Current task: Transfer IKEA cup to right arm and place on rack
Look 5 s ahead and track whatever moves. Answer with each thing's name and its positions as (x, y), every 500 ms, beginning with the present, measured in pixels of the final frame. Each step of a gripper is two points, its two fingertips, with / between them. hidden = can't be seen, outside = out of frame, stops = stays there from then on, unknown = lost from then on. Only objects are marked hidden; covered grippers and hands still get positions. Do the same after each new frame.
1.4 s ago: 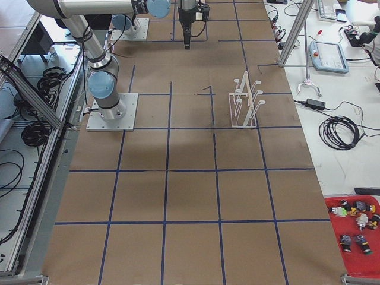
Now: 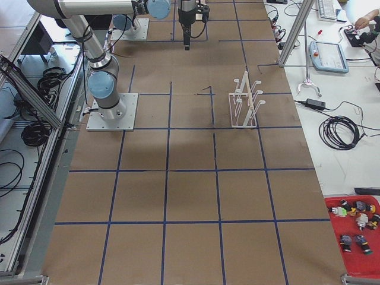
robot's left gripper: outside outside outside outside (200, 3)/(201, 9) (201, 9)/(201, 15) (201, 10)/(201, 16) (201, 11)/(201, 15) (202, 10)/(202, 10) outside outside
robot's right gripper: (188, 39)/(187, 50) (188, 39)/(187, 50) (188, 39)/(187, 50) (188, 39)/(187, 50) (188, 39)/(187, 50) (188, 39)/(187, 50) (189, 40)/(188, 51) (189, 41)/(189, 52) (200, 45)/(199, 57) (208, 34)/(209, 48) (211, 22)/(209, 39)

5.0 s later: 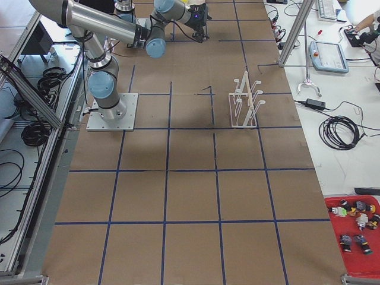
white cup: hidden hidden hidden (226, 8) (216, 14) (208, 19) (206, 21) stops
robot's left gripper: outside outside outside (221, 5)/(221, 5) (210, 13)/(210, 13) (202, 19)/(201, 19) (200, 20)/(199, 20) (199, 21)/(198, 21) (199, 21)/(198, 21) (199, 21)/(199, 21) (202, 21)/(199, 21)
robot's right gripper: (211, 21)/(208, 38) (209, 11)/(206, 29) (204, 6)/(200, 24) (200, 13)/(194, 28) (201, 18)/(193, 31) (206, 19)/(198, 34) (208, 20)/(200, 34) (210, 21)/(202, 35) (212, 19)/(204, 33) (212, 20)/(206, 32) (212, 21)/(206, 31)

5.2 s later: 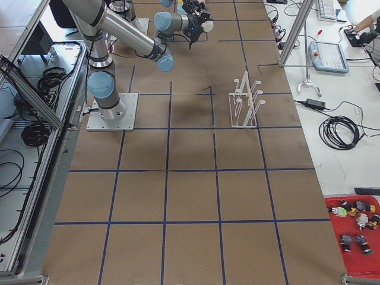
white cup: (207, 24) (213, 25) (220, 26) (235, 32) (254, 41) (257, 53) (260, 64) (262, 75) (259, 82) (256, 88) (256, 88)
robot's left gripper: (206, 20)/(199, 20) (211, 14)/(200, 15) (214, 5)/(206, 7) (218, 4)/(217, 7) outside/(210, 4) outside outside outside outside outside/(182, 0) (182, 3)/(182, 10)
robot's right gripper: (212, 21)/(206, 31) (213, 20)/(207, 31) (224, 20)/(219, 31) (243, 25)/(240, 39) (258, 36)/(257, 50) (267, 52)/(269, 63) (269, 63)/(271, 73) (267, 68)/(268, 78) (262, 71)/(264, 82) (262, 69)/(264, 82) (264, 62)/(265, 76)

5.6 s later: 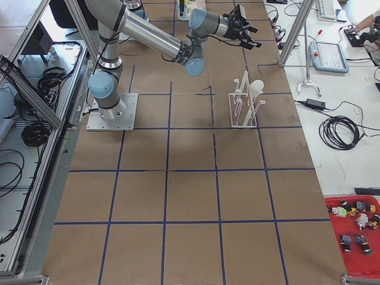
light blue cup: (182, 12) hidden hidden (188, 5) hidden hidden hidden (230, 5) (225, 9) (219, 13) (214, 18)
robot's left gripper: (182, 11)/(182, 17) (182, 10)/(182, 15) (184, 11)/(184, 13) (193, 2)/(193, 2) outside outside outside (227, 2)/(226, 2) (211, 15)/(211, 15) (206, 19)/(206, 19) (206, 18)/(206, 18)
robot's right gripper: (258, 33)/(261, 46) (240, 23)/(239, 41) (228, 15)/(224, 34) (222, 13)/(216, 31) (220, 15)/(214, 32) (216, 15)/(210, 31) (215, 21)/(207, 36) (218, 22)/(209, 36) (221, 20)/(211, 32) stops

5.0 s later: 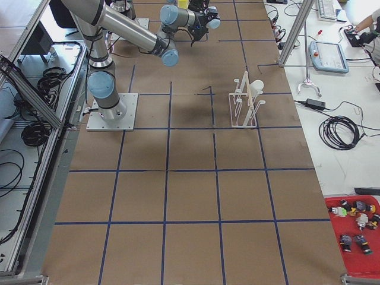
light blue cup: (213, 18) (213, 19) (214, 19) (214, 20) (215, 20) (216, 21) (218, 21) (225, 25) (241, 38) (256, 55) (266, 69)
robot's left gripper: (206, 18)/(206, 18) (207, 18)/(206, 18) (207, 18)/(206, 18) (207, 18)/(206, 18) (207, 18)/(206, 18) (209, 17)/(204, 18) (213, 13)/(200, 16) (219, 2)/(207, 5) outside outside outside
robot's right gripper: (219, 20)/(209, 31) (218, 18)/(207, 30) (219, 16)/(209, 28) (221, 16)/(210, 28) (220, 17)/(211, 27) (220, 17)/(212, 25) (220, 17)/(213, 25) (230, 21)/(223, 31) (247, 32)/(241, 44) (263, 51)/(258, 64) (278, 64)/(277, 77)

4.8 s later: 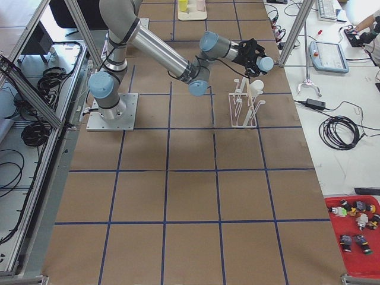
light blue cup: (264, 64) (267, 74) (270, 84) (271, 94) (267, 99) (262, 105) (260, 107) stops
robot's right gripper: (270, 60)/(267, 73) (283, 70)/(283, 82) (282, 82)/(282, 93) (276, 88)/(276, 99) (272, 93)/(272, 103) (271, 90)/(271, 104) (273, 83)/(274, 98) (271, 69)/(271, 84) (259, 58)/(260, 72) (239, 47)/(241, 60) (215, 39)/(216, 51)

